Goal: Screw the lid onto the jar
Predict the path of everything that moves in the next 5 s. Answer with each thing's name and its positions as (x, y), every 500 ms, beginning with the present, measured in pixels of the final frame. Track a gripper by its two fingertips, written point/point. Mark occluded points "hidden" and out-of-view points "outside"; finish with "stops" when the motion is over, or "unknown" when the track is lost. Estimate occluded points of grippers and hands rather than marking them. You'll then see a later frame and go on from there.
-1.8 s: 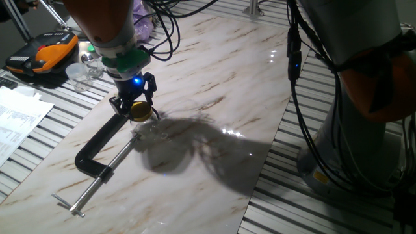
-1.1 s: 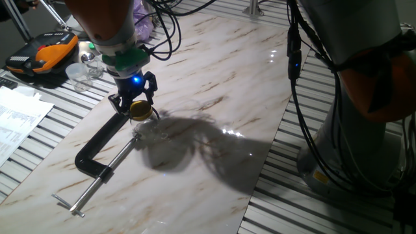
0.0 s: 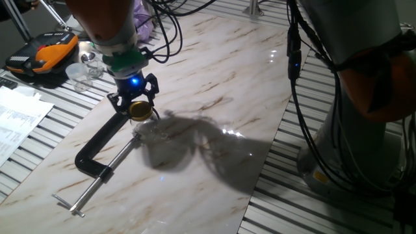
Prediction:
gripper: (130, 115)/(150, 105) (130, 114)/(151, 106) (130, 114)/(151, 107) (130, 114)/(152, 108) (130, 113)/(152, 109) (131, 112)/(153, 110) (131, 112)/(153, 111) (131, 113)/(156, 111) (128, 111)/(156, 110) (129, 111)/(158, 107) (129, 107)/(158, 103)

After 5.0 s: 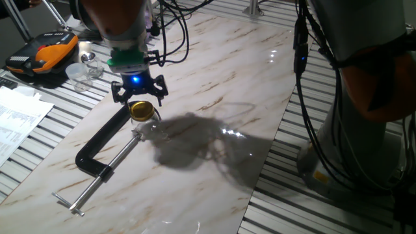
gripper: (130, 107)/(158, 104) (127, 100)/(153, 95) (125, 102)/(141, 96) (129, 102)/(138, 97) (135, 107)/(135, 107) (136, 98)/(136, 98) (138, 95)/(138, 95) stops

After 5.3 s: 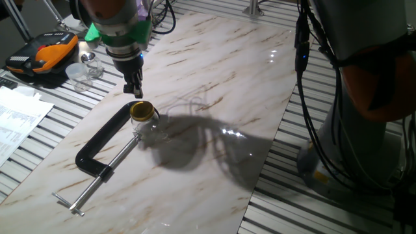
gripper: (139, 96)/(139, 96) (139, 96)/(139, 96) (138, 98)/(138, 98) (138, 100)/(138, 100) (137, 107)/(140, 101) (136, 109)/(141, 97) (135, 110)/(141, 96) (134, 111)/(141, 94) (133, 111)/(140, 94) (135, 112)/(143, 95) (135, 114)/(144, 98)

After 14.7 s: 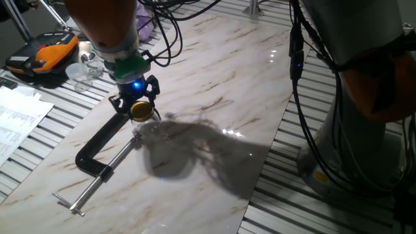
gripper: (131, 116)/(151, 105) (131, 115)/(151, 106) (131, 114)/(151, 106) (130, 114)/(152, 107) (130, 113)/(151, 108) (129, 113)/(151, 109) (129, 113)/(151, 109) (129, 112)/(151, 110) (128, 113)/(149, 111) (126, 112)/(150, 111) (123, 111)/(152, 109)

